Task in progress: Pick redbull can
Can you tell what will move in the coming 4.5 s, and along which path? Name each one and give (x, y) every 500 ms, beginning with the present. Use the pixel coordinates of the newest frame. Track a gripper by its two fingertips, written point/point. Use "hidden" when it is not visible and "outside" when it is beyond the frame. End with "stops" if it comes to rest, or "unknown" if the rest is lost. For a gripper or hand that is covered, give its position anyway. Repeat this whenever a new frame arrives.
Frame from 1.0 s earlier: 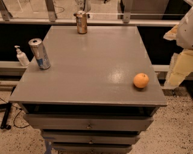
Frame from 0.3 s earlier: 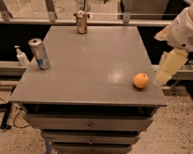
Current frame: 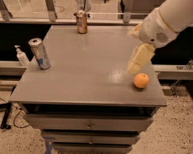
silver and blue redbull can: (40, 54) (40, 54) (40, 54) (40, 54) (40, 54) (40, 54) (40, 54) (40, 54) (40, 54) (45, 48)
robot gripper: (128, 72)/(128, 34) (99, 67)/(102, 29) (70, 61)/(76, 23) (66, 65)/(73, 29) (59, 66)/(67, 32) (51, 63)/(60, 33) (43, 63)/(52, 35) (36, 63)/(45, 39) (31, 59)/(40, 44) (37, 52)/(44, 39)

